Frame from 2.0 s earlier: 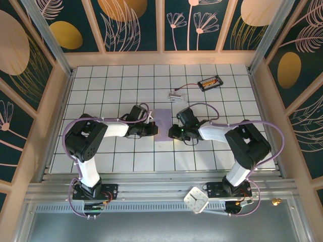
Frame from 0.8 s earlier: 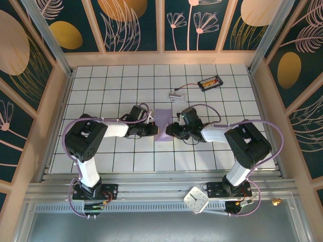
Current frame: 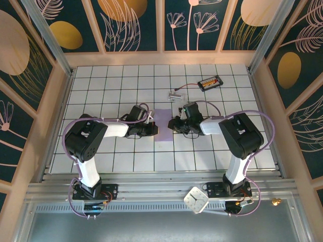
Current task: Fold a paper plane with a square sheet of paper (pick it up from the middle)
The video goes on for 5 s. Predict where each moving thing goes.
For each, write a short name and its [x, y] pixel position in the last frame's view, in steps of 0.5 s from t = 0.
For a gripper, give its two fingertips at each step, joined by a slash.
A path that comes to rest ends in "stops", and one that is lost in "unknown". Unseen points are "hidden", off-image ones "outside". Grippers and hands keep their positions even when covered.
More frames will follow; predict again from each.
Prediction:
purple folded paper: [163, 125] [163, 126] [163, 127] [163, 127] [163, 128] [163, 129] [165, 130] stops
robot's left gripper: [157, 132]/[157, 132] [152, 129]/[155, 129] [156, 131]/[165, 137] [161, 133]/[170, 143] [163, 133]/[168, 138] [168, 134]/[168, 134] [171, 137]/[171, 137] [172, 134]/[172, 134] [170, 133]/[170, 133] [166, 133]/[166, 133] [163, 131]/[163, 131]
robot's right gripper: [168, 127]/[170, 128] [169, 127]/[169, 127] [169, 128]/[170, 128] [169, 127]/[169, 128] [169, 127]/[169, 127] [169, 127]/[169, 127] [175, 121]/[177, 123] [179, 130]/[180, 130] [176, 139]/[176, 139] stops

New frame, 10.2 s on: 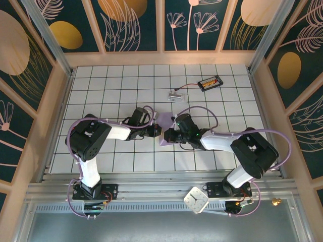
robot's left gripper: [161, 131]/[162, 131] [161, 131]/[161, 131] [161, 131]/[162, 131] [161, 131]/[161, 131] [161, 131]/[161, 131] [161, 131]/[161, 131] [161, 131]/[161, 131] [161, 131]/[161, 131] [161, 131]/[161, 131] [161, 131]/[161, 131] [154, 127]/[159, 127]
robot's right gripper: [164, 136]/[165, 136] [161, 141]/[161, 141] [162, 143]/[162, 143] [160, 144]/[160, 144] [159, 145]/[159, 145] [158, 149]/[158, 149] [165, 141]/[165, 141] [165, 133]/[165, 134] [168, 134]/[168, 134] stops

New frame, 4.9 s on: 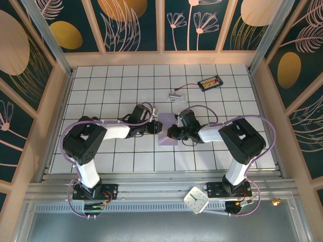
robot's left gripper: [157, 126]/[161, 127] [161, 134]/[161, 134] [165, 139]/[165, 139] [164, 140]/[164, 140] [164, 141]/[164, 141] [161, 145]/[161, 145] [156, 150]/[156, 150] [162, 142]/[162, 142] stops
robot's right gripper: [168, 134]/[168, 134] [168, 134]/[168, 134] [168, 134]/[168, 134] [168, 134]/[168, 134] [168, 134]/[168, 134] [167, 134]/[167, 134] [167, 134]/[167, 134] [167, 134]/[168, 134] [167, 134]/[168, 134] [166, 131]/[167, 131] [163, 139]/[163, 139]

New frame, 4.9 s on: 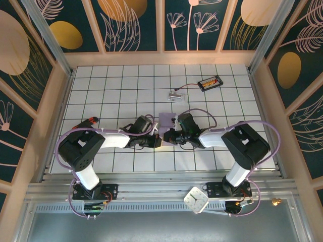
robot's right gripper: [163, 139]/[163, 139] [163, 139]/[163, 139] [163, 138]/[164, 138] [166, 134]/[166, 134] [170, 131]/[170, 131] [172, 129]/[172, 129] [175, 123]/[175, 123] [177, 120]/[177, 120] [169, 129]/[170, 129] stops

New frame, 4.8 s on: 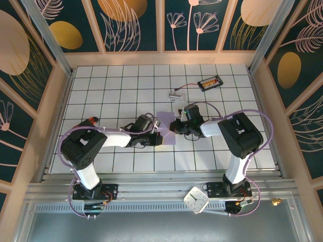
robot's left gripper: [162, 142]/[162, 142] [156, 148]/[157, 148] [165, 131]/[165, 131] [161, 133]/[162, 133] stops
robot's right gripper: [170, 128]/[170, 129] [170, 129]/[170, 129] [175, 127]/[177, 128] [174, 138]/[178, 139] [175, 141]/[179, 142] [171, 140]/[175, 141] [174, 140]/[178, 141] [174, 141]/[178, 142] [170, 138]/[174, 139] [172, 135]/[176, 136] [173, 140]/[179, 141]

